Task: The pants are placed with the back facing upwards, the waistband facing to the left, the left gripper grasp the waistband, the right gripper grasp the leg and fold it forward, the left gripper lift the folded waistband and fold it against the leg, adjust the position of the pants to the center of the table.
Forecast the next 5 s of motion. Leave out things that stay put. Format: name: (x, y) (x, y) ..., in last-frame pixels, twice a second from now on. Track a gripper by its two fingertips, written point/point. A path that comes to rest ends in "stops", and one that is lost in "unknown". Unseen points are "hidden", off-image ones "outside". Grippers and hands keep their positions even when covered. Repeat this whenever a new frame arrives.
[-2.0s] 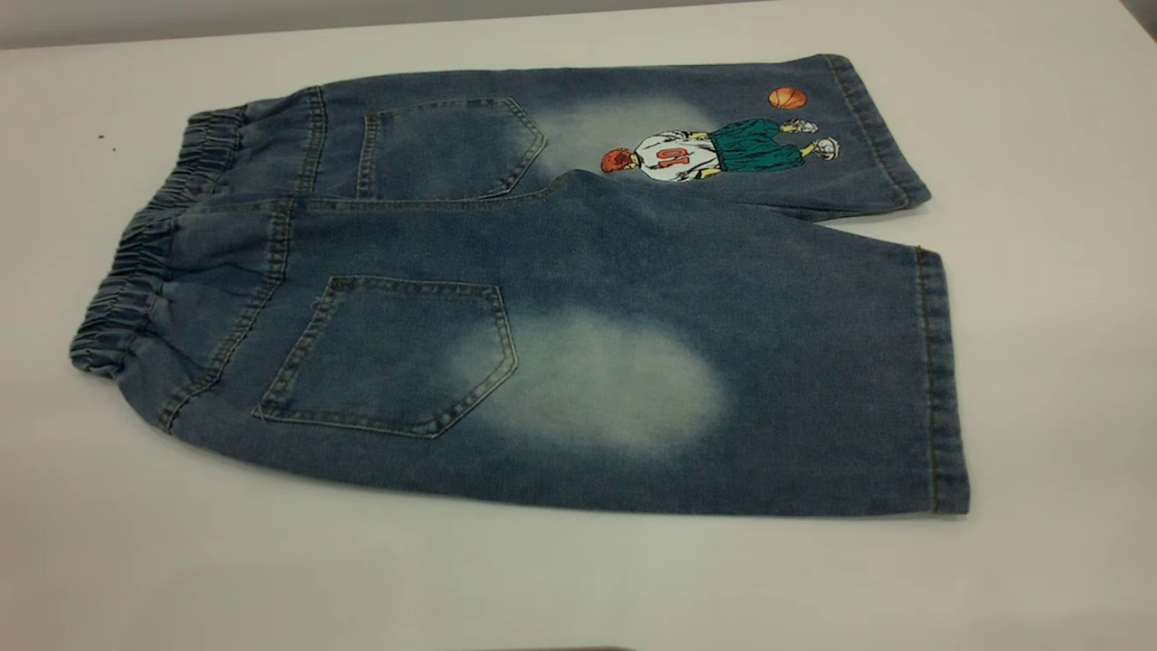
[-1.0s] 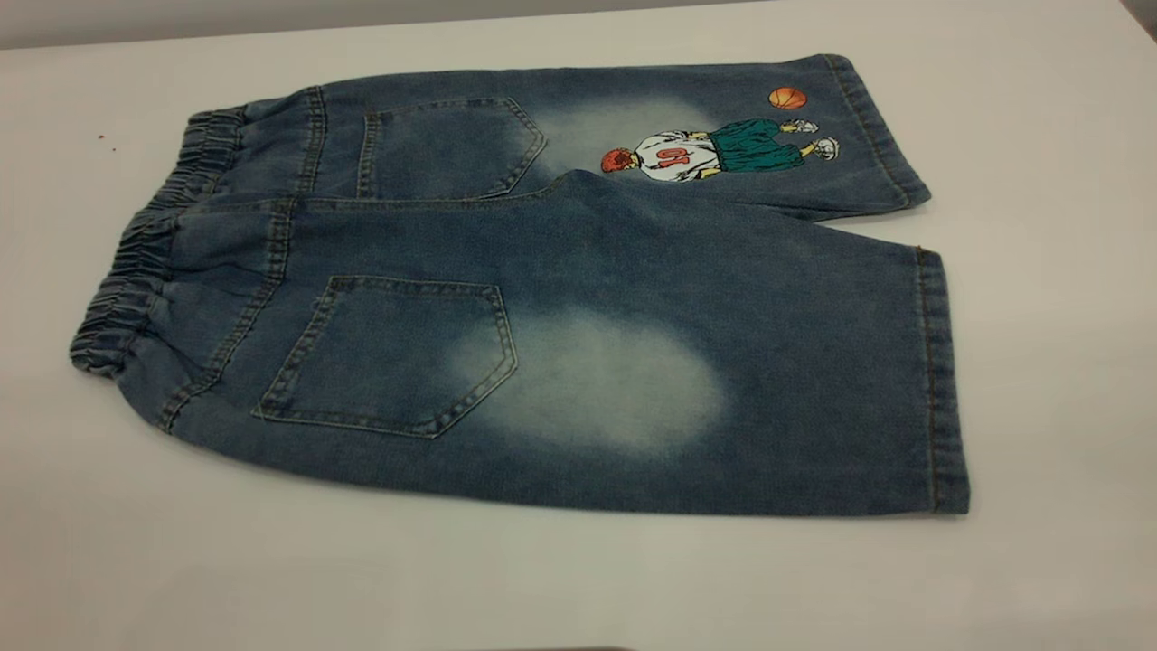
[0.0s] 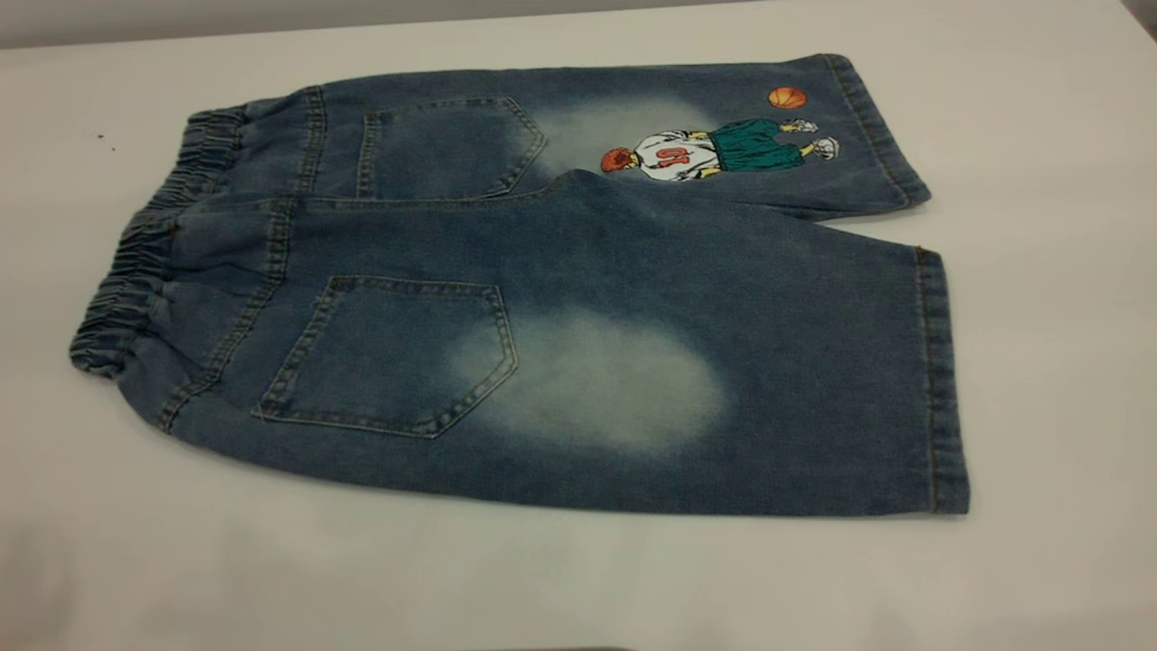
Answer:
blue denim shorts: (546, 284) (546, 284) (546, 284) (546, 284) (546, 289) (541, 289) (538, 289) (536, 288) (528, 242) (519, 180) (537, 153)
left gripper: outside outside (119, 336)/(87, 358) (161, 359)/(120, 364) (161, 333)/(146, 337) (144, 288)/(131, 291) (139, 273)/(126, 277) (135, 259)/(122, 264) (132, 191)/(119, 197) (128, 103)/(116, 108) (199, 73)/(187, 78)
right gripper: outside outside outside outside outside (936, 517)/(918, 425) (902, 523)/(888, 462) (867, 530)/(857, 501) (861, 364)/(850, 351) (868, 132)/(853, 128) (898, 61)/(885, 58)

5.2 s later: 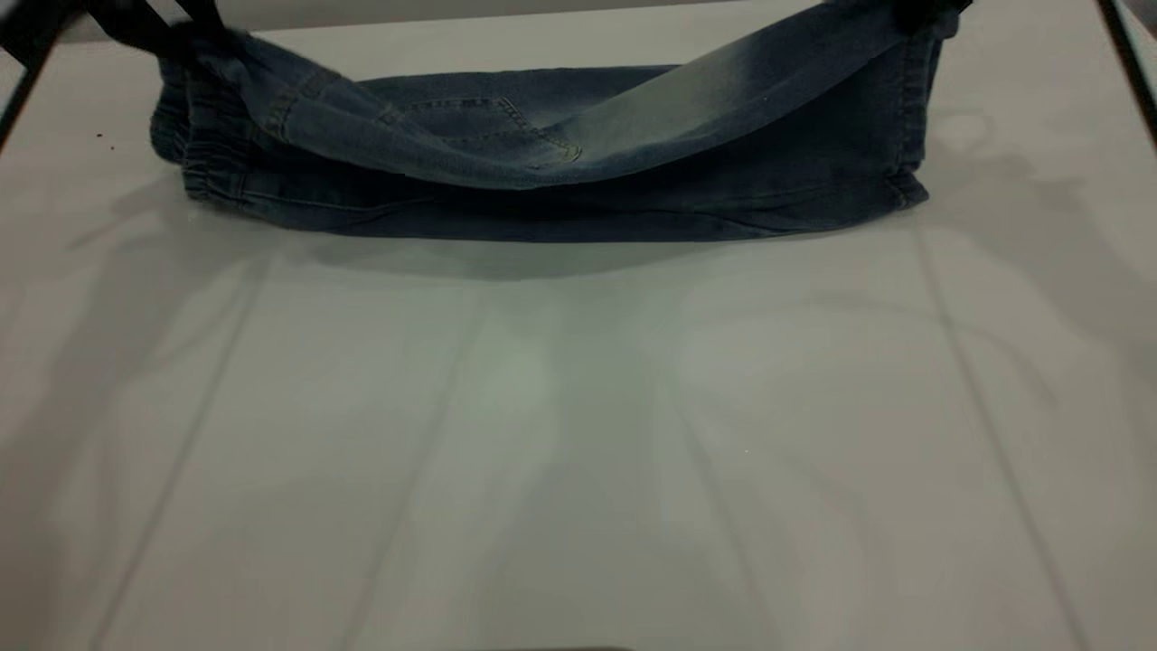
blue denim shorts: (546, 141) (548, 136) (544, 136) (541, 136) (541, 136) (478, 141) (383, 119) (454, 127) (485, 135) (486, 143) (487, 150)
left gripper: (235, 60)/(222, 65) (278, 94)/(266, 102) (231, 96)/(181, 90) (186, 98)/(100, 79) (271, 156)/(242, 159) (198, 77)/(180, 83) outside (539, 14)/(521, 18) (524, 62)/(490, 54) (498, 148)/(434, 119) (488, 159)/(406, 109)
right gripper: (913, 31)/(900, 27) (880, 15)/(867, 12) (843, 33)/(787, 30) (804, 53)/(705, 51) (707, 114)/(604, 114) outside outside outside outside outside outside

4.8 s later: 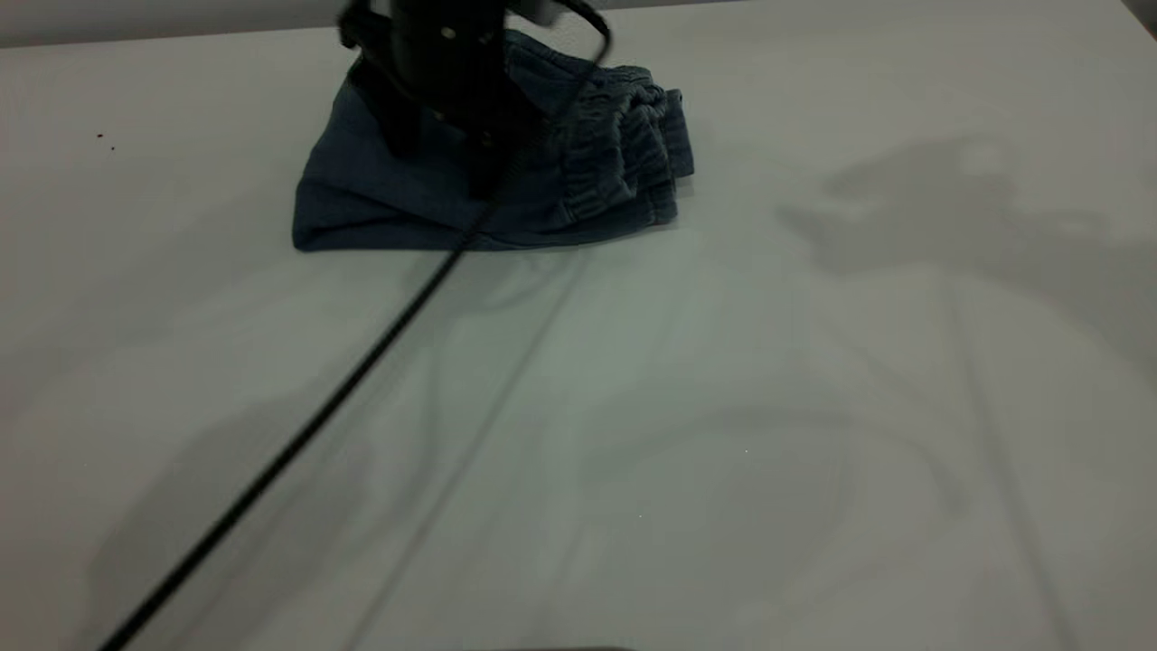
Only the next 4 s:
blue denim shorts: (486, 148) (488, 152) (488, 152) (535, 171) (557, 175) stops
left gripper: (483, 199)/(401, 157) (497, 100)/(412, 36) (441, 136)/(353, 89) outside outside outside outside outside outside

